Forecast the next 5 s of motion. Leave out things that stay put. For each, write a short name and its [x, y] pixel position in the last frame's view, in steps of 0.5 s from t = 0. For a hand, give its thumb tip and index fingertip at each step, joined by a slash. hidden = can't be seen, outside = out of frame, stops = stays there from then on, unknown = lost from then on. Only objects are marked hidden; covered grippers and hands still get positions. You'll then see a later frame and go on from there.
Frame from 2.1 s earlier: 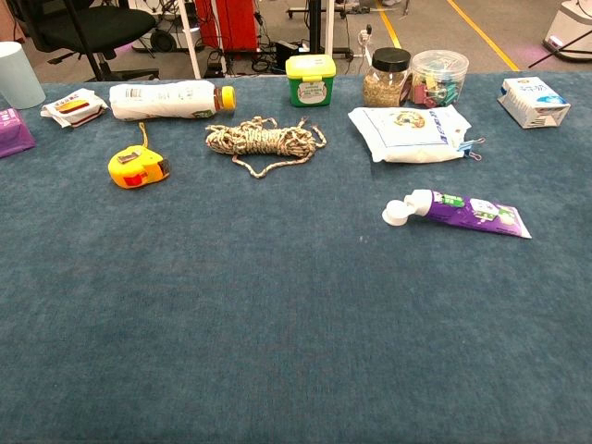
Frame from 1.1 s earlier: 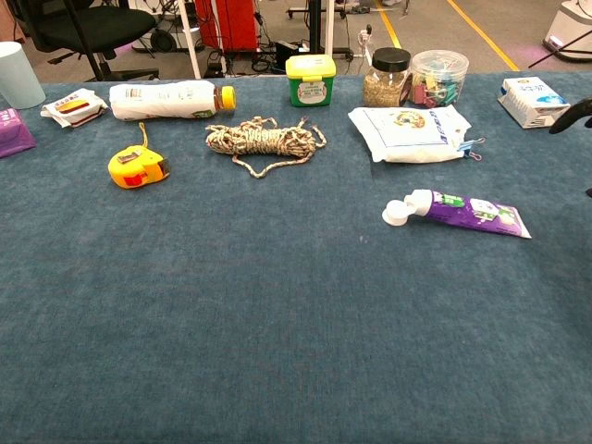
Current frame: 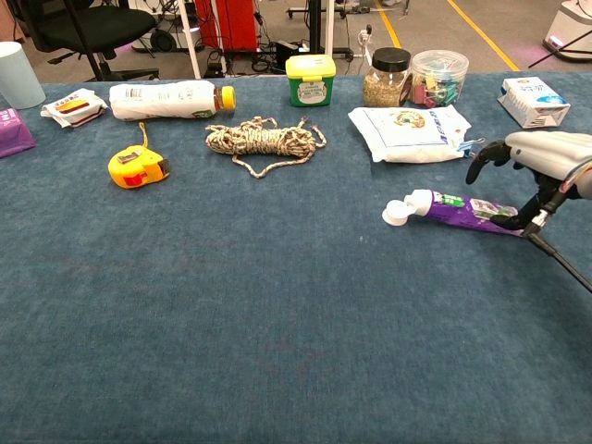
purple toothpaste tube: [459, 212] [459, 209] [458, 206] [457, 205] [454, 200] [454, 200] [454, 199] [454, 196] [460, 186] [464, 177] [465, 165]
right robot hand: [492, 219]/[468, 181] [495, 217]/[475, 183] [490, 204]/[468, 172] [491, 214]/[473, 183] [493, 203]/[473, 173] [477, 209]/[459, 183] [466, 210]/[452, 184] [463, 203]/[456, 180] [460, 194]/[457, 170] [460, 183]/[457, 160] [462, 168]/[461, 143]

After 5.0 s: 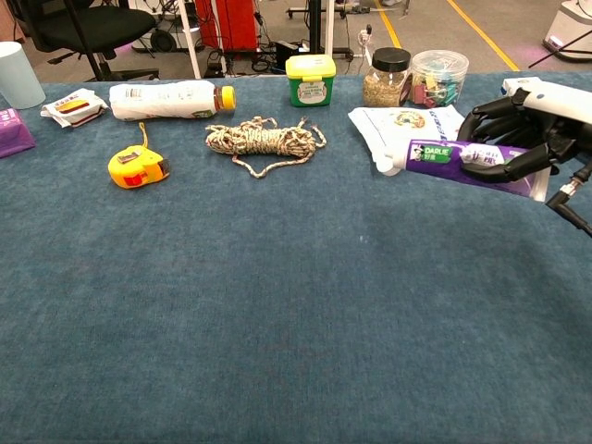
purple toothpaste tube: [465, 165] [446, 162] [427, 163] [424, 161] [422, 159] [417, 158] [409, 156] [412, 153] [417, 150] stops
right robot hand: [462, 168]/[461, 143] [445, 165]/[443, 137] [427, 167]/[425, 138] [425, 166]/[423, 136] [424, 163]/[421, 133] [418, 162]/[416, 132] [410, 159]/[409, 130] [418, 154]/[418, 130] [422, 152]/[422, 129] stops
left robot hand: outside [95, 117]/[136, 89] [217, 108]/[253, 99] [272, 94]/[297, 110] [303, 99]/[321, 122] [320, 112]/[332, 135] [335, 119]/[336, 140] [330, 120]/[332, 141] [326, 116]/[331, 140] [322, 88]/[332, 118] [328, 43]/[339, 80]

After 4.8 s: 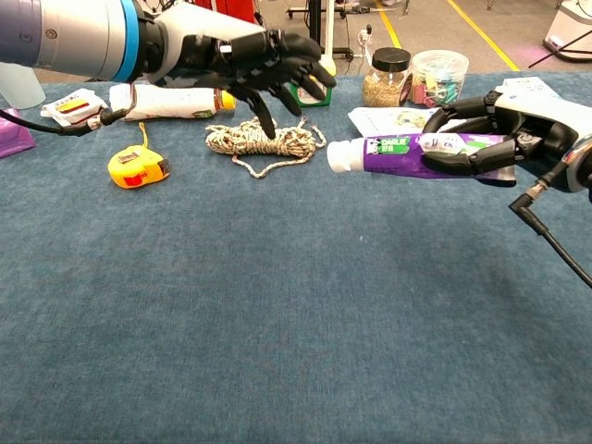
purple toothpaste tube: [421, 155] [419, 144] [416, 134] [413, 131] [409, 133] [399, 134] [391, 132] [390, 133] [396, 134] [411, 143] [409, 187]
right robot hand: [424, 159]/[425, 135] [426, 147]/[429, 124] [425, 136]/[433, 117] [422, 133]/[434, 117] [418, 136]/[430, 122] [409, 137]/[422, 122] [398, 134]/[413, 119] [392, 132]/[407, 118] [395, 131]/[410, 117] [409, 142]/[419, 125] [415, 177]/[408, 149]
left robot hand: [318, 50]/[333, 84] [343, 33]/[348, 73] [354, 10]/[358, 62] [346, 0]/[361, 65] [344, 0]/[362, 76] [356, 0]/[368, 82] [360, 0]/[375, 80] [359, 0]/[375, 77] [350, 0]/[372, 69] [307, 0]/[342, 38] [244, 0]/[278, 9]

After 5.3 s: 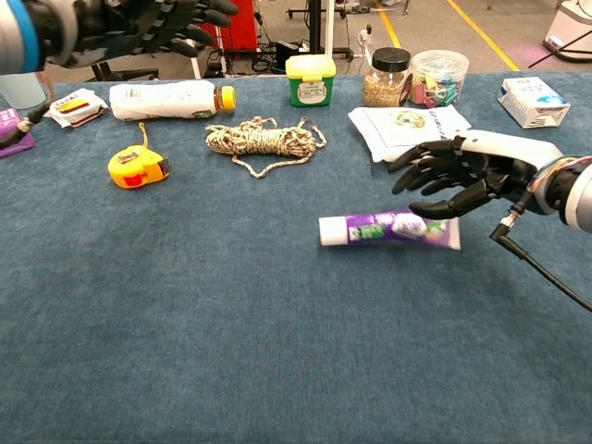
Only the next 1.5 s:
purple toothpaste tube: [389, 229] [373, 227] stops
right robot hand: [411, 207]/[389, 168] [455, 158]/[434, 121] [549, 100]/[540, 107] outside
left robot hand: [208, 0]/[237, 10] [118, 16]/[168, 27] [70, 78]/[83, 48] outside

